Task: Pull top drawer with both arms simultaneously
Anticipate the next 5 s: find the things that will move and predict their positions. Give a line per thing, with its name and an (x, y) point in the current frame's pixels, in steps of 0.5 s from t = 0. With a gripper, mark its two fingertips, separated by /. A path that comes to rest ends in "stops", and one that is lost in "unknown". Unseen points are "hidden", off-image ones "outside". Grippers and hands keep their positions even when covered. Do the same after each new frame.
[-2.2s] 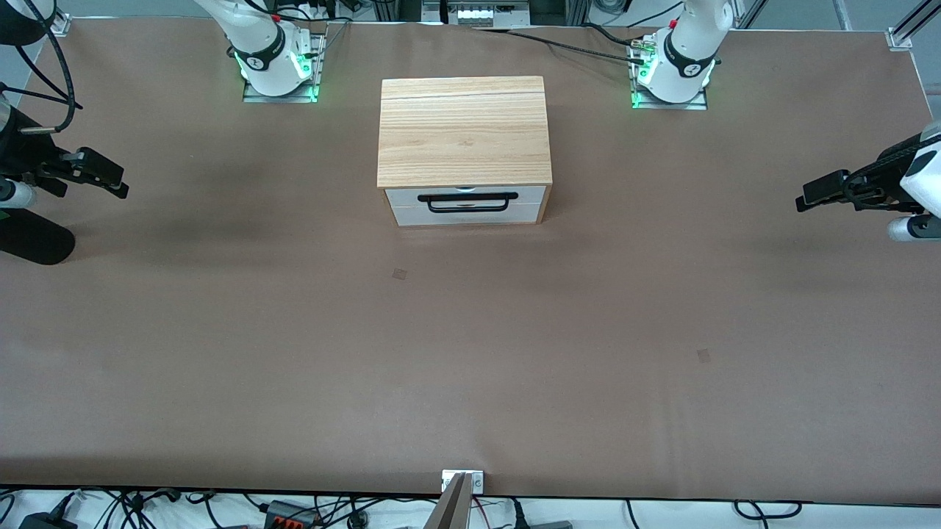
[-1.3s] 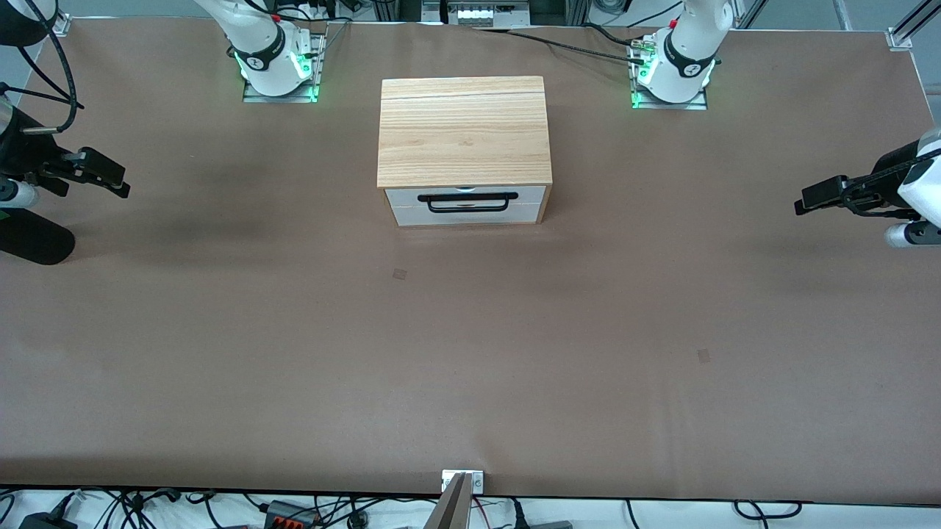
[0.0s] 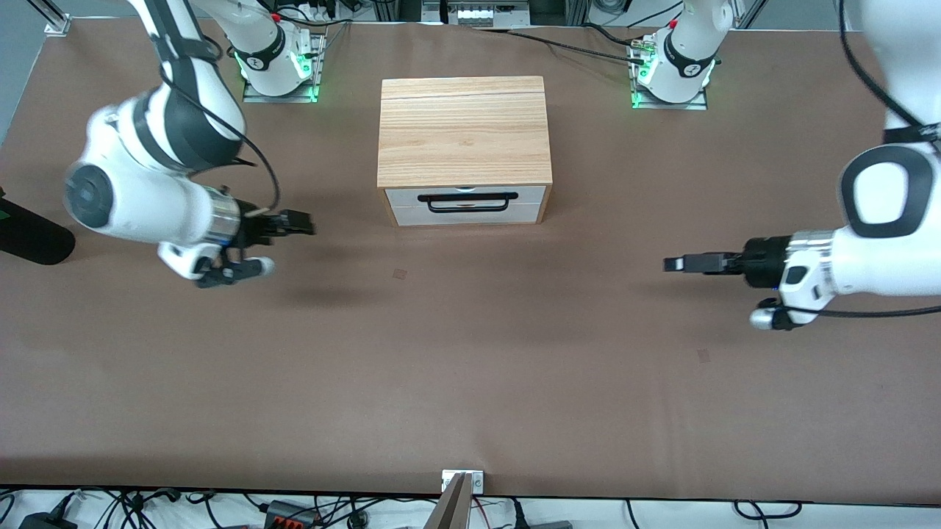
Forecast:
robot's left gripper: (662, 265)/(689, 266) (621, 269)/(643, 275) (581, 263)/(589, 274) (532, 255)/(534, 268) (514, 235)/(517, 247) (506, 215)/(508, 226) (500, 207)/(501, 216) (499, 205)/(499, 211) (499, 206)/(499, 210) (500, 208)/(500, 211) (503, 221)/(503, 224)
robot's right gripper: (273, 240)/(312, 230) (360, 244)/(385, 232) (400, 247)/(409, 228) (425, 230)/(427, 212) (437, 220)/(438, 206) (441, 212)/(441, 202) (445, 205)/(445, 201) (445, 204)/(446, 201) (446, 205)/(446, 202) (446, 208)/(446, 205) (449, 221)/(449, 219)

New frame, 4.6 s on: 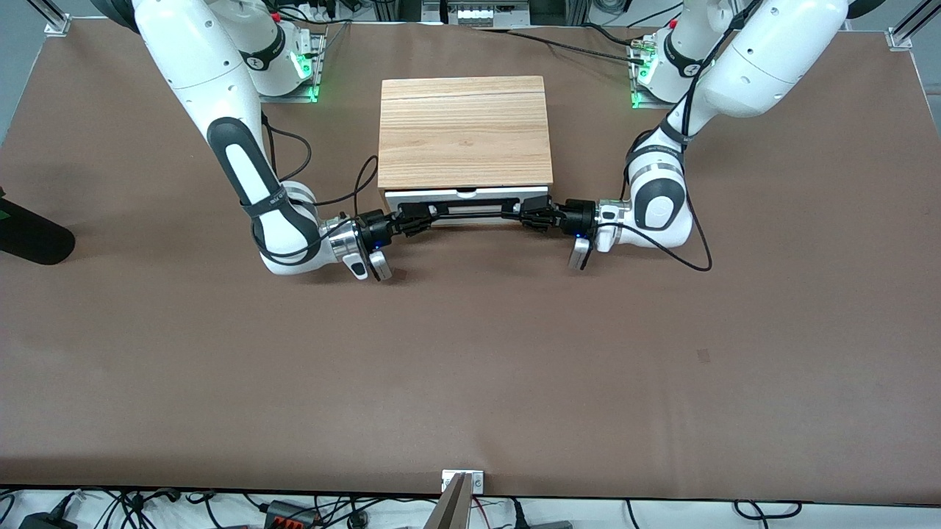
white-fronted wooden drawer with black handle: (466, 156) (467, 171) (468, 188) (466, 205) (463, 212) stops
robot's left gripper: (501, 210)/(501, 214) (504, 226)/(504, 229) (507, 246)/(507, 249) (518, 266)/(519, 269) (534, 273)/(534, 280) (544, 277)/(547, 286) (573, 284)/(583, 293) (620, 279)/(636, 290) (678, 264)/(707, 283) (769, 245)/(808, 264) (833, 235)/(891, 249)
robot's right gripper: (447, 210)/(447, 208) (450, 227)/(450, 224) (451, 247)/(451, 244) (448, 263)/(448, 260) (435, 277)/(434, 272) (426, 289)/(423, 278) (416, 302)/(417, 290) (368, 309)/(387, 297) (277, 310)/(317, 301) (175, 293)/(227, 291) (84, 272)/(138, 277)

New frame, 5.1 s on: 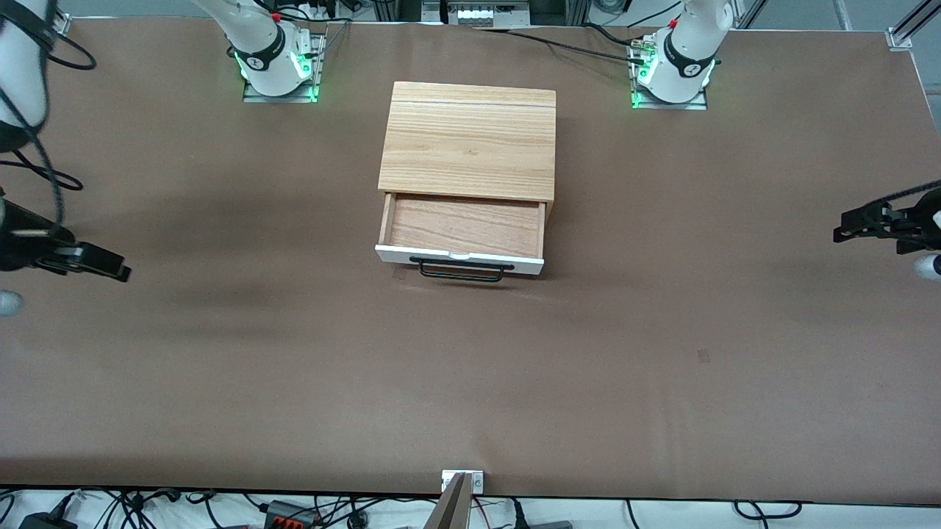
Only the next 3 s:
robot's left gripper: (836, 237)/(895, 248) (838, 240)/(898, 242) (821, 218)/(882, 221) (807, 205)/(869, 207) stops
robot's right gripper: (70, 268)/(125, 275) (53, 250)/(109, 254) (68, 223)/(125, 226) (83, 211)/(137, 214) (77, 212)/(132, 216) stops

